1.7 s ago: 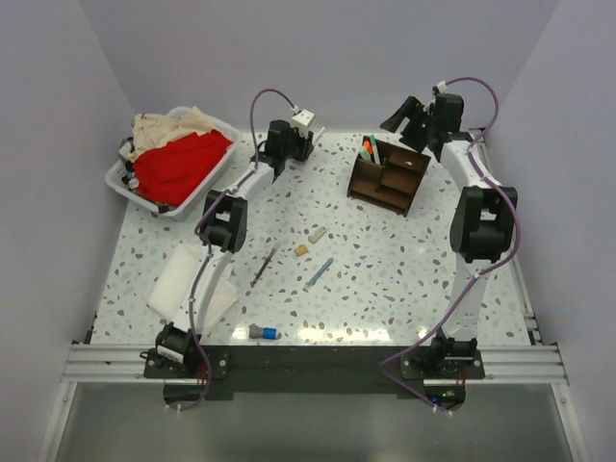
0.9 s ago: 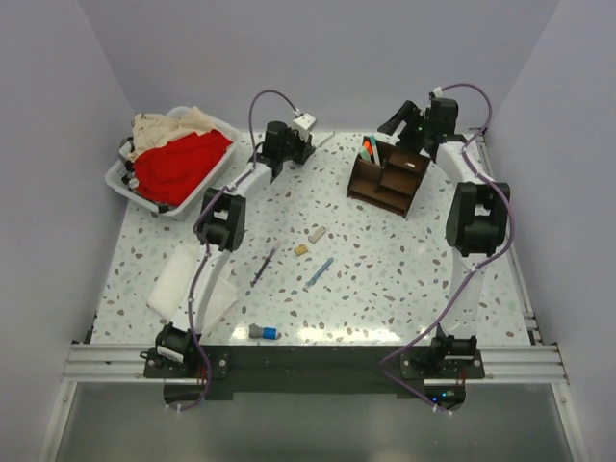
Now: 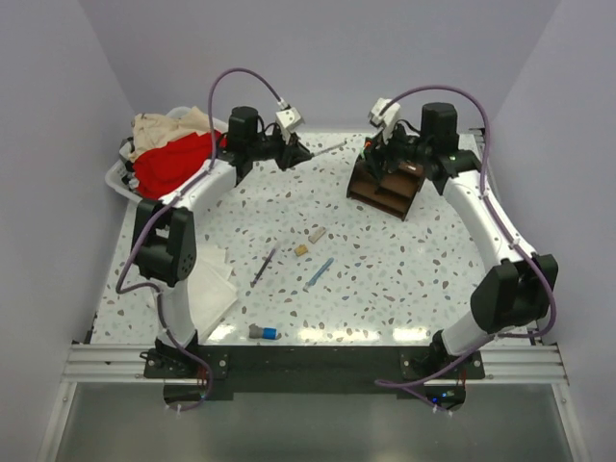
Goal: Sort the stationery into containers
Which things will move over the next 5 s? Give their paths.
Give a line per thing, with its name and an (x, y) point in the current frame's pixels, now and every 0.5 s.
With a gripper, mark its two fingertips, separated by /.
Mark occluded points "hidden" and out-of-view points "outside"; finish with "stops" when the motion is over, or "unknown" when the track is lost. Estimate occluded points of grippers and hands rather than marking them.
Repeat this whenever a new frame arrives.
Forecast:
white marker pen: (327, 149) (336, 139) (345, 128) (348, 126) (349, 127) (350, 128) (356, 132) (362, 140) (365, 145) stops
robot's left gripper: (309, 153)/(311, 156) (295, 143)/(298, 145) (327, 137)/(330, 139) (348, 136)/(351, 138) (352, 133)/(355, 135) (344, 130)/(347, 132) (339, 142)/(341, 144) (346, 154)/(348, 156) stops
robot's right gripper: (358, 163)/(372, 141) (383, 137)/(395, 146) (382, 112)/(387, 131) (370, 114)/(374, 129) (364, 114)/(367, 123) (375, 132)/(386, 140) (355, 182)/(361, 159) (350, 180)/(348, 162) (344, 171)/(342, 157) (346, 160)/(345, 150) (348, 154)/(348, 152)

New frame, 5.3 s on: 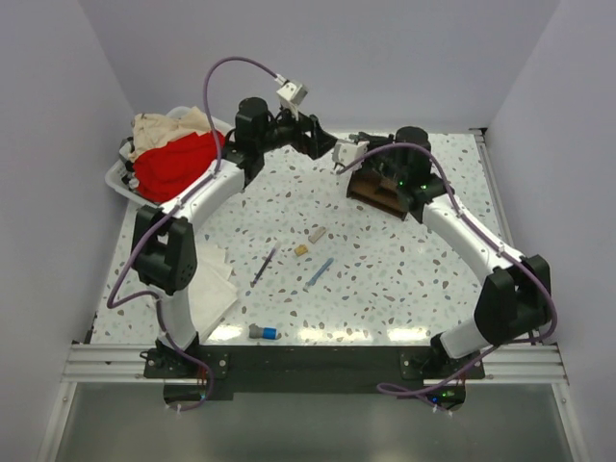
white marker pen: (358, 141) (388, 128) (374, 138) (375, 143) (375, 153) stops
light blue pen: (319, 273) (319, 273) (319, 273) (319, 273) (319, 273) (319, 273) (319, 273) (319, 273) (319, 273) (319, 210) (324, 147)
robot's left gripper: (319, 124)/(339, 140) (295, 137)/(320, 150) (292, 147)/(316, 163) (288, 148)/(313, 165) (281, 156)/(306, 174) (234, 155)/(263, 171) (210, 159)/(241, 173) (209, 164)/(240, 176) (209, 164)/(241, 176) (211, 165)/(242, 177) (205, 167)/(236, 172)
robot's right gripper: (359, 137)/(359, 135) (380, 121)/(382, 120) (369, 124)/(370, 124) (366, 134)/(373, 131) (376, 120)/(394, 113) (347, 219)/(347, 194) (335, 272)/(322, 258) (321, 275)/(310, 265) (319, 276)/(311, 268) (314, 274)/(314, 273) (334, 137)/(335, 137)

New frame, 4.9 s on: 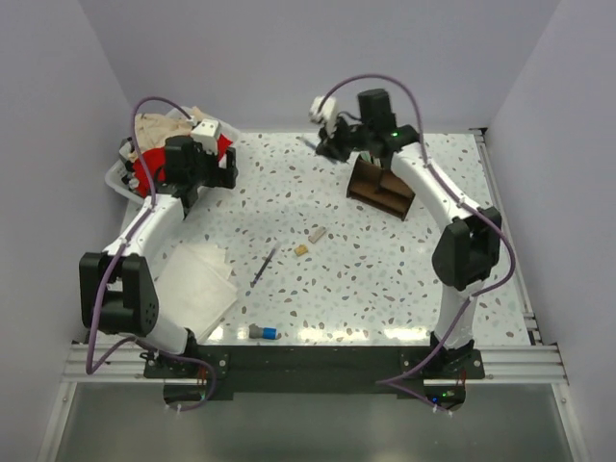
light blue pen: (319, 149) (362, 139) (374, 145) (381, 155) hidden (381, 155) stops
dark purple pen: (265, 265) (265, 265) (265, 265) (265, 265) (265, 265) (265, 265) (265, 265) (265, 265) (264, 247) (294, 191) (362, 130)
robot's left gripper: (206, 166)/(237, 172) (215, 163)/(245, 172) (235, 161)/(263, 174) (235, 159)/(263, 173) (242, 180)/(264, 198) (179, 186)/(210, 194) (160, 191)/(196, 197) (155, 196)/(193, 200) (157, 195)/(195, 199) (174, 174)/(207, 180) (205, 158)/(234, 167)
robot's right gripper: (316, 152)/(316, 151) (356, 126)/(357, 125) (371, 138)/(371, 138) (373, 142)/(383, 137) (358, 151)/(370, 136) (304, 238)/(296, 221) (277, 268)/(264, 258) (266, 273)/(257, 267) (264, 267)/(264, 267) (285, 188)/(285, 187) (354, 130)/(354, 130)

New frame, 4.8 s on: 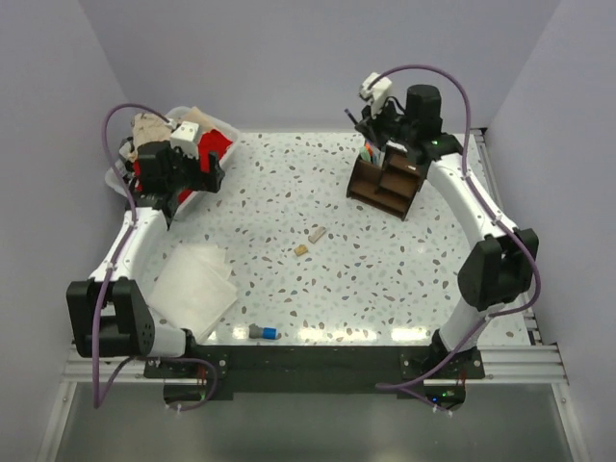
dark purple pen: (361, 128) (364, 132) (369, 140) (369, 147) stops
blue and grey glue stick: (264, 332) (264, 332) (264, 332) (264, 332) (264, 332) (264, 332) (264, 332) (264, 332) (264, 332) (264, 332) (275, 301)
robot's left gripper: (193, 165)/(223, 172) (226, 159)/(253, 173) (240, 150)/(265, 166) (248, 152)/(273, 170) (245, 151)/(271, 170) (216, 171)/(242, 192) (190, 181)/(220, 198) (182, 172)/(215, 188) (182, 171)/(215, 187) (182, 177)/(215, 193) (185, 180)/(217, 196)
robot's right gripper: (355, 127)/(355, 127) (359, 128)/(359, 127) (366, 135)/(367, 135) (369, 140)/(371, 138) (370, 148)/(385, 134) (326, 257)/(328, 239) (298, 301)/(302, 281) (278, 325)/(279, 302) (278, 340)/(278, 318) (269, 343)/(270, 319) (268, 329)/(268, 319)

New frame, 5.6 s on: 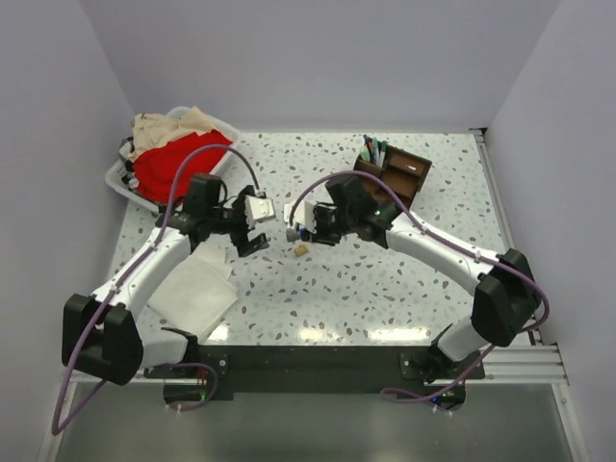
blue and grey glue stick: (300, 235) (309, 232) (318, 232) (319, 222) (316, 219) (312, 217) (311, 211) (311, 203) (314, 185) (317, 169) (319, 171)
robot's left gripper: (261, 213)/(269, 244) (289, 204)/(287, 229) (293, 193)/(296, 214) (314, 190)/(311, 205) (320, 212)/(314, 222) (326, 216)/(322, 222) (327, 215)/(324, 219) (319, 207)/(317, 213) (322, 163)/(322, 171) (326, 167)/(326, 174) (328, 168)/(328, 175)
robot's right gripper: (309, 239)/(308, 229) (328, 231)/(327, 221) (339, 225)/(338, 215) (333, 219)/(329, 210) (331, 217)/(326, 209) (322, 216)/(316, 209) (332, 210)/(328, 200) (358, 161)/(365, 150) (340, 175)/(344, 168) (333, 172)/(338, 158) (327, 164)/(332, 150)

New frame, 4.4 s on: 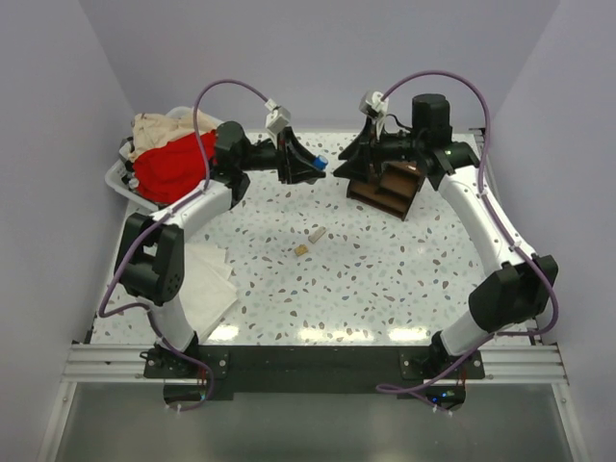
blue and grey glue stick: (317, 168) (318, 171) (320, 171) (321, 171) (325, 171) (348, 167) (397, 171) (404, 179) (400, 180) stops
robot's left gripper: (325, 167)/(326, 173) (328, 169)/(328, 175) (331, 170)/(331, 177) (332, 169)/(332, 176) (333, 167)/(333, 176) (309, 162)/(324, 185) (297, 165)/(314, 186) stops
robot's right gripper: (334, 172)/(339, 157) (328, 164)/(333, 151) (324, 167)/(326, 155) (324, 167)/(326, 157) (328, 166)/(328, 162) (348, 163)/(350, 156) (398, 164)/(401, 157) (401, 176)/(404, 169) (397, 178)/(400, 172) (397, 173)/(401, 167) (400, 179)/(410, 166)

